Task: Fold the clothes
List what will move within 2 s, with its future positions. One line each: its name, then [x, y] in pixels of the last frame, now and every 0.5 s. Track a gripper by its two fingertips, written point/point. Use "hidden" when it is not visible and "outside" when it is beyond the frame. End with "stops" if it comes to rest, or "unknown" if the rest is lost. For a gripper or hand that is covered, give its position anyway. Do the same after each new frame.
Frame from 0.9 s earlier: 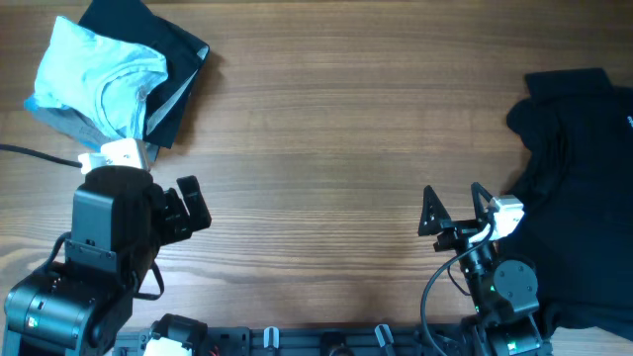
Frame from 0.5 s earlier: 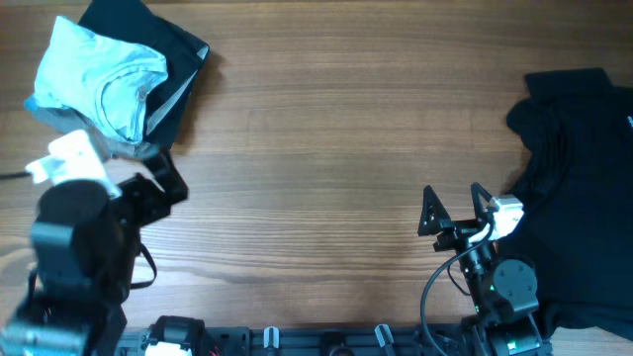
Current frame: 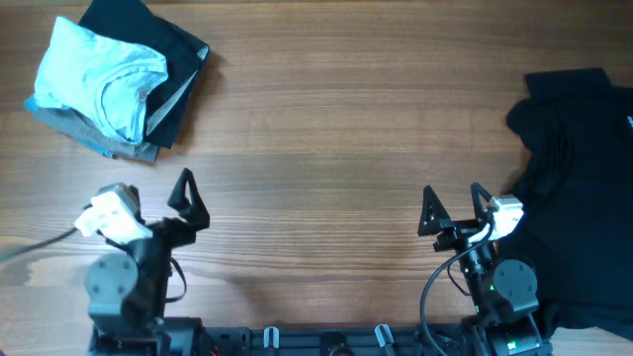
robot's left gripper: [137, 186]/[187, 171] [143, 187]/[201, 185] [164, 189]/[215, 188] stops

